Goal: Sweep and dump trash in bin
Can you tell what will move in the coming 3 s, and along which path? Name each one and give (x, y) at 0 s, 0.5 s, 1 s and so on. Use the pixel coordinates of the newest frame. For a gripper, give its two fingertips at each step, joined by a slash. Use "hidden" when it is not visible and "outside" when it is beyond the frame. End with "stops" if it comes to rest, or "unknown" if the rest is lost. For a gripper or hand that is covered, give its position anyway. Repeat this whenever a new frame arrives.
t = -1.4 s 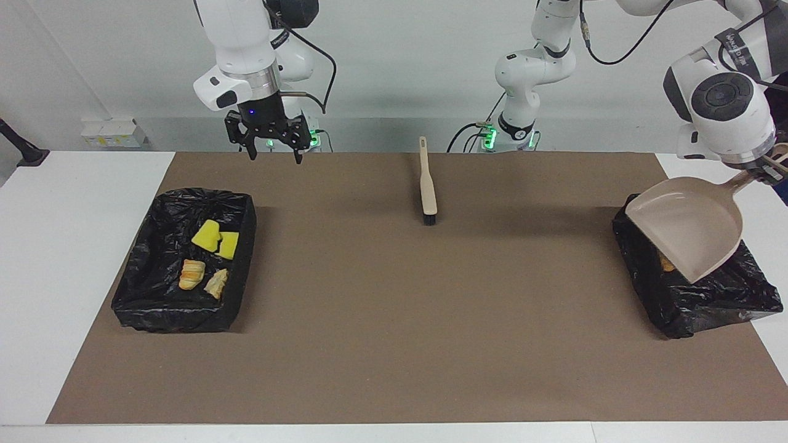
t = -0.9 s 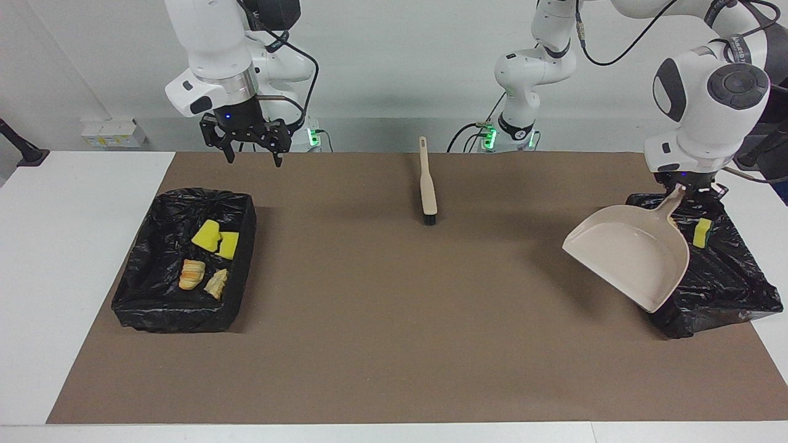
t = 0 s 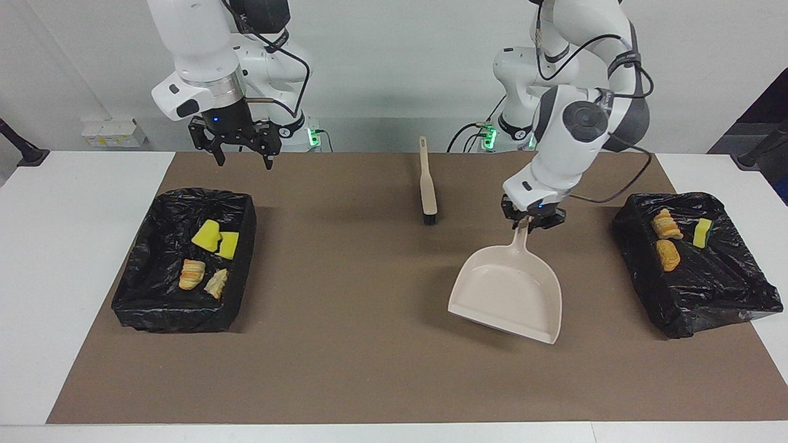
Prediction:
beige dustpan: (507, 287) (441, 299) (438, 293) stops
robot's left gripper: (513, 228)/(525, 231) (442, 243)/(453, 245) (442, 243)/(472, 243) (525, 257)/(561, 252) (582, 207)/(622, 208) (595, 165)/(638, 168) (597, 168)/(639, 171)
robot's right gripper: (224, 163)/(268, 167) (221, 164)/(265, 167) (221, 164)/(265, 168) (211, 168)/(255, 171) (198, 175)/(242, 176) (203, 160)/(247, 163) (211, 161)/(256, 163)

